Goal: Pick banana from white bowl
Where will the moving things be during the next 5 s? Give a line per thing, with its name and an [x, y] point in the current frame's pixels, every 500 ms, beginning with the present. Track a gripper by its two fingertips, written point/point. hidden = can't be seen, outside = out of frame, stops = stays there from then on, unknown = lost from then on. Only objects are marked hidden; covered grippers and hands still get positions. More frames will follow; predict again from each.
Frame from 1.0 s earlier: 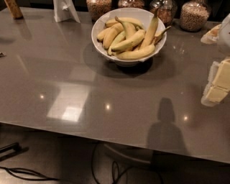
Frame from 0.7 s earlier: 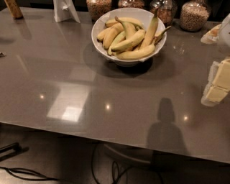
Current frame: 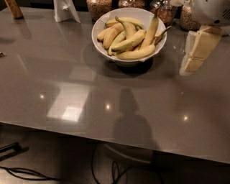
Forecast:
robot gripper: [171, 3]/[183, 74] [166, 1]/[174, 65] [160, 1]/[166, 58] [153, 2]/[159, 52] [141, 5]/[146, 47] [129, 10]/[135, 45] [125, 16]/[135, 45] [121, 22]/[135, 45] [122, 26]/[137, 45] [123, 29]/[138, 46] [124, 33]/[139, 49]

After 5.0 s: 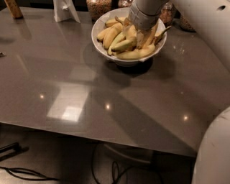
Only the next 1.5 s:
yellow-green banana: [130, 42] [128, 41] [127, 40] [130, 36]
robot gripper: [124, 33]/[139, 49] [127, 35]/[137, 46] [128, 34]/[137, 46] [133, 30]/[141, 43]

